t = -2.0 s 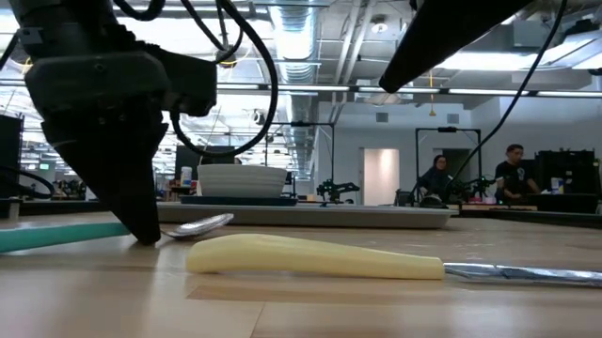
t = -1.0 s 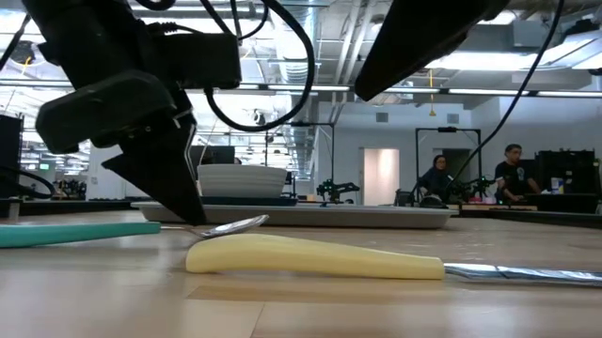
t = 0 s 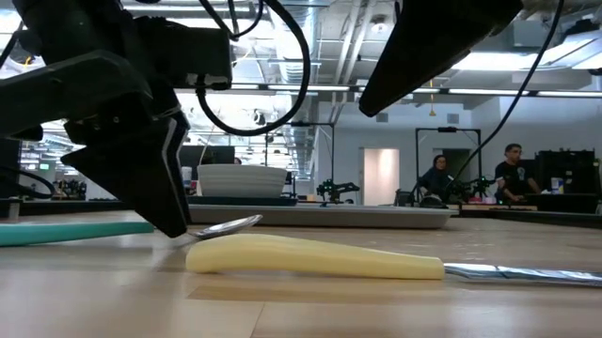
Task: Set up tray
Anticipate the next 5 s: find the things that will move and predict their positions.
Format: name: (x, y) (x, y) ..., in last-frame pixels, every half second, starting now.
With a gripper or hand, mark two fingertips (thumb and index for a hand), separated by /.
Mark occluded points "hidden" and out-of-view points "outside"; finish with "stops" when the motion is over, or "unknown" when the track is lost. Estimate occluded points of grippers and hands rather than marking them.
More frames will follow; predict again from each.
spoon with green handle: (122, 229) (122, 229) (125, 232) (129, 234) (132, 233) (135, 233) (138, 232) (163, 226) (200, 178) (212, 143) (207, 134)
robot's left gripper: (187, 223)/(182, 232) (180, 189)/(174, 200) (172, 214)/(165, 226) (181, 206)/(175, 217) (186, 208)/(182, 215) (169, 236)/(168, 244) (174, 249)/(170, 256) (191, 242)/(189, 244) (236, 187)/(236, 189) (253, 122)/(254, 122) (247, 128)/(248, 129)
robot's right gripper: (365, 110)/(366, 112) (366, 110)/(366, 112) (367, 110)/(367, 113) (367, 110)/(368, 113) (367, 110)/(368, 113) (366, 109)/(367, 112) (365, 109)/(366, 111) (342, 101)/(345, 104) (326, 91)/(331, 95) (331, 103)/(338, 105) (336, 109)/(346, 112)

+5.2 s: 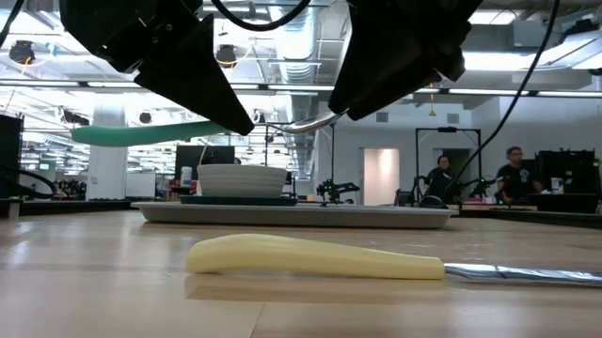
spoon with green handle: (205, 130) (203, 131) (211, 147) (285, 170) (343, 154) (363, 147) (353, 134) (349, 168) (343, 179) (335, 181) (333, 189)
robot's left gripper: (247, 128)/(248, 129) (250, 126)/(250, 127) (246, 130)/(247, 130) (244, 137)/(245, 138) (239, 136)/(241, 135) (235, 92)/(236, 90) outside (227, 67)/(223, 63) outside (193, 30)/(189, 24) (194, 51)/(191, 45)
robot's right gripper: (334, 113)/(351, 119) (325, 123)/(331, 125) (321, 114)/(321, 114) (370, 121)/(370, 121) (392, 92)/(392, 92) (379, 98)/(379, 98) (362, 109)/(362, 109) (345, 131)/(345, 131) (338, 153)/(338, 153) (328, 148)/(328, 148) (327, 154)/(327, 154)

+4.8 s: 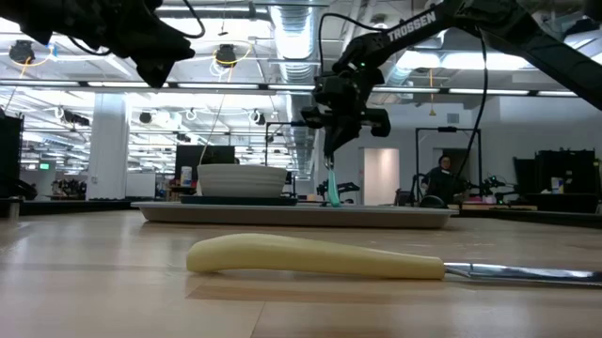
spoon with green handle: (332, 182) (334, 197) (331, 203) stops
small white packet: hidden (345, 202) (328, 204) (309, 205) (301, 205) stops
human hand: outside outside (550, 38)/(529, 54) (523, 49)/(504, 64) (497, 54)/(485, 66) outside outside outside outside outside outside
robot's left gripper: (193, 51)/(190, 46) (194, 51)/(191, 45) (192, 54)/(189, 48) (190, 59)/(187, 53) (190, 59)/(187, 53) (190, 59)/(187, 53) (191, 60)/(188, 54) (197, 67)/(195, 62) (188, 79)/(187, 74) (182, 74)/(180, 69) (187, 63)/(185, 57)
robot's right gripper: (326, 151)/(326, 151) (333, 189)/(333, 189) (327, 196)/(327, 196) (326, 198)/(326, 198) (323, 198)/(323, 198) (325, 198)/(321, 198) (326, 179)/(323, 179) (347, 168)/(348, 171) (336, 133)/(337, 137) (340, 119)/(340, 123) (361, 193)/(363, 193)

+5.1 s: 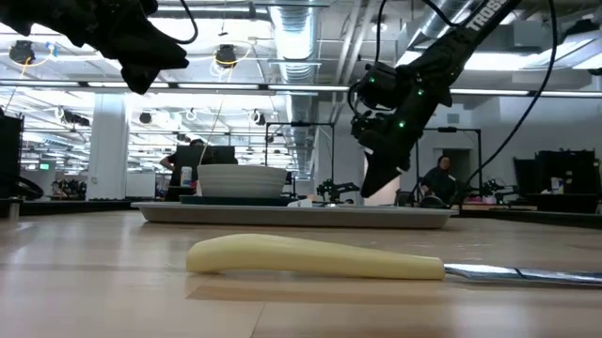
spoon with green handle: (329, 207) (329, 207) (329, 207) (326, 207) (334, 207) (346, 207) stops
grey tray: (294, 215) (294, 215) (294, 215) (292, 215) (299, 215) (311, 216) stops
white ribbed cup: (242, 181) (242, 181) (242, 181) (241, 181) (245, 181) (254, 181) stops
dark teal saucer: (238, 201) (238, 201) (238, 201) (236, 201) (241, 201) (252, 202) stops
small white packet: (301, 205) (301, 205) (301, 205) (297, 205) (318, 204) (354, 206) stops
robot's right gripper: (362, 197)/(365, 197) (352, 195)/(354, 196) (356, 201)/(357, 201) (351, 223)/(351, 223) (373, 221)/(373, 221) (382, 217)/(382, 216) (368, 203)/(369, 203) (368, 200)/(373, 201) (361, 199)/(370, 201) (361, 199)/(370, 201) (359, 213)/(368, 214)

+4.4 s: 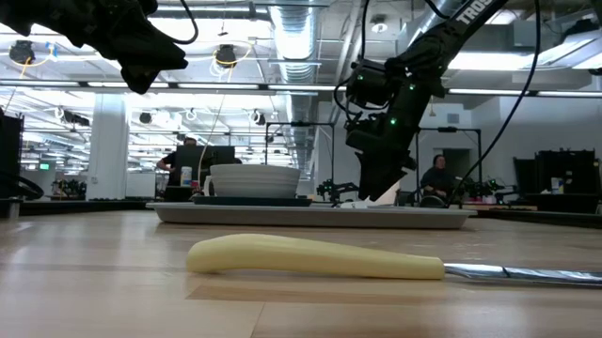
robot's left gripper: (187, 62)/(185, 57) (186, 61)/(184, 55) (186, 61)/(184, 55) (186, 61)/(184, 55) (186, 61)/(184, 55) (186, 61)/(184, 55) (186, 61)/(184, 55) (186, 61)/(183, 55) (186, 61)/(183, 55) (186, 61)/(183, 55) (179, 76)/(177, 70)
robot's right gripper: (361, 199)/(371, 201) (359, 213)/(369, 213) (360, 213)/(370, 213) (364, 213)/(368, 213) (364, 212)/(365, 212) (363, 213)/(368, 213) (365, 224)/(371, 223) (363, 218)/(368, 218) (362, 216)/(367, 217) (361, 215)/(366, 216) (358, 214)/(363, 215)

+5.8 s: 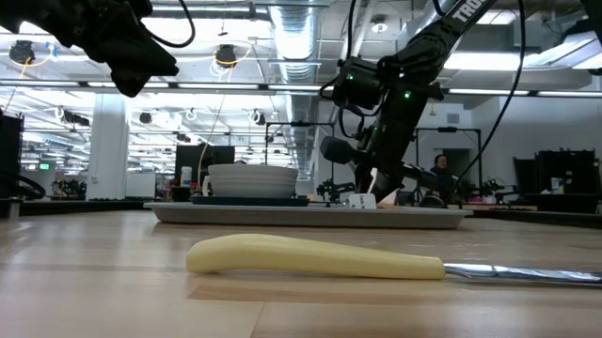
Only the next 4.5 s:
robot's right gripper: (357, 211)/(363, 213) (359, 214)/(365, 216) (357, 214)/(367, 216) (354, 213)/(370, 217) (353, 212)/(371, 216) (351, 211)/(375, 216) (346, 207)/(368, 213) (339, 203)/(360, 208) (341, 203)/(361, 208) (350, 203)/(352, 204)

